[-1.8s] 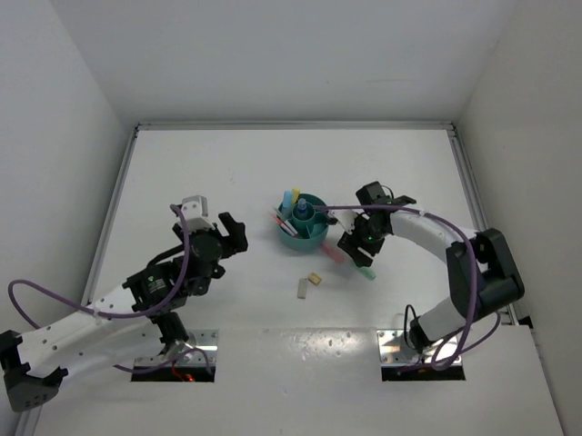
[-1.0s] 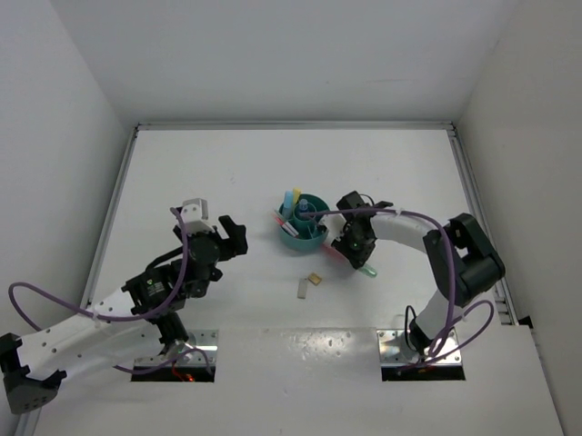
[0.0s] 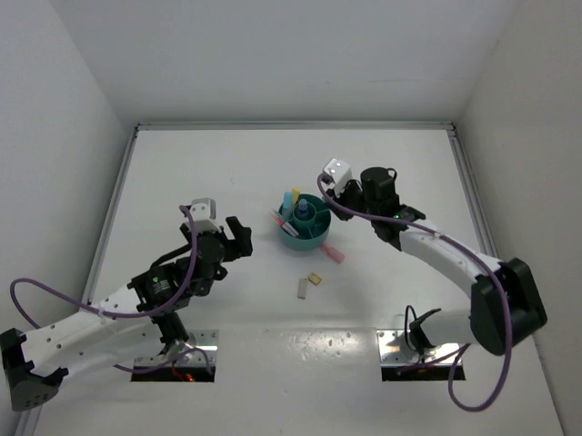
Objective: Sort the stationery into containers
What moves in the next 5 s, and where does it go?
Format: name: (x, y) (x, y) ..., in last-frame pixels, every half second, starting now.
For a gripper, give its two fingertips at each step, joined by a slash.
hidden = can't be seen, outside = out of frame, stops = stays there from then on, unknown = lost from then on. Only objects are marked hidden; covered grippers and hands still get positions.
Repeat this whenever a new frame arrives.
pink highlighter: (333, 253) (333, 253) (333, 253) (333, 253) (333, 253) (333, 253) (333, 253) (333, 253) (334, 253) hidden (314, 186)
robot's left gripper: (220, 231)/(248, 228) (220, 230)/(249, 227) (220, 231)/(249, 229) (237, 230)/(238, 230) (245, 237)/(258, 237) stops
robot's right gripper: (325, 202)/(330, 196) (308, 185)/(313, 180) (301, 194)/(308, 186) (320, 174)/(320, 174) (345, 271)/(353, 247) (338, 268)/(345, 253) (334, 262)/(341, 248) (334, 262)/(340, 250) (344, 260)/(346, 255) (360, 220)/(362, 214) (320, 193)/(323, 188)

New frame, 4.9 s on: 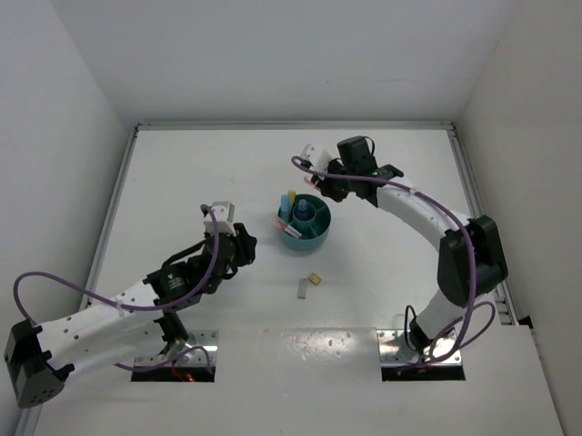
pink highlighter: (315, 185) (307, 191) hidden hidden hidden hidden hidden (318, 205) stops
robot's left gripper: (242, 237)/(255, 238) (242, 237)/(254, 238) (243, 239)/(256, 239) (242, 238)/(256, 239) (242, 237)/(255, 237) (241, 237)/(255, 237) (241, 237)/(255, 237) (270, 246)/(270, 246) (304, 285)/(323, 287) (300, 286)/(310, 287) (297, 286)/(307, 287)
robot's right gripper: (323, 191)/(326, 186) (316, 197)/(318, 192) (334, 178)/(334, 172) (333, 185)/(329, 180) (325, 191)/(320, 186) (327, 196)/(315, 185) (322, 192)/(310, 179) (332, 162)/(333, 160) (344, 196)/(352, 188) (349, 198)/(358, 191) (350, 197)/(359, 190)

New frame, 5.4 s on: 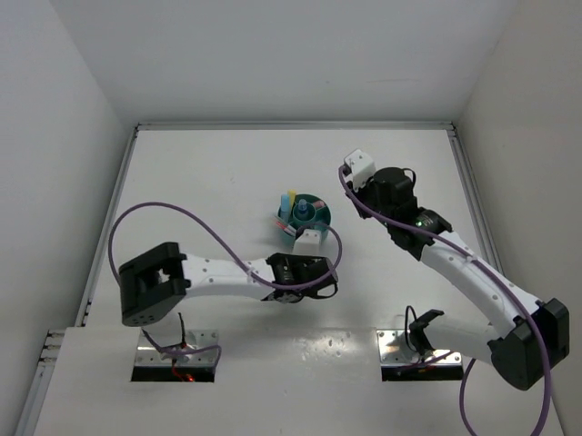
robot's left gripper: (305, 280)/(307, 280) (326, 210)/(329, 211) (325, 208)/(328, 209) (321, 213)/(325, 214) (319, 211)/(327, 214) (321, 204)/(321, 204) (197, 208)/(228, 199) (188, 222)/(218, 212) stops
robot's right gripper: (353, 194)/(359, 190) (356, 194)/(356, 193) (359, 195)/(359, 195) (361, 197)/(365, 194) (362, 196)/(366, 194) (370, 192)/(379, 186) (320, 274)/(322, 267) (306, 289)/(310, 276) (310, 277)/(315, 262) (311, 281)/(314, 271) (311, 258)/(311, 255)

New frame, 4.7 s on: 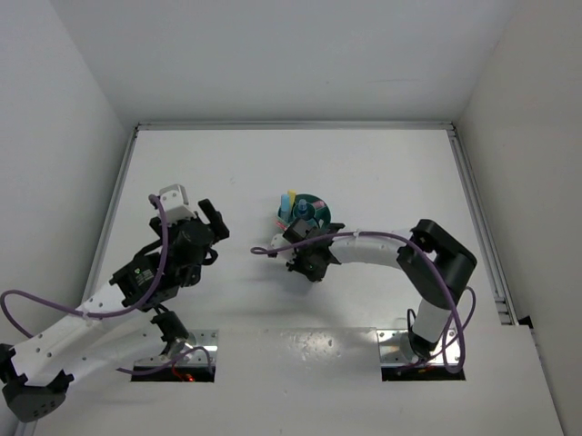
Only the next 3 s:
robot's left gripper: (187, 222)/(218, 212) (188, 222)/(218, 212) (188, 222)/(218, 212) (188, 222)/(219, 212) (189, 221)/(220, 212) (214, 217)/(214, 217) (217, 201)/(251, 199)
robot's right gripper: (312, 277)/(313, 276) (316, 225)/(317, 223) (326, 213)/(327, 211) (322, 217)/(324, 215) (319, 222)/(326, 214) (333, 196)/(334, 196) (359, 208)/(385, 194)

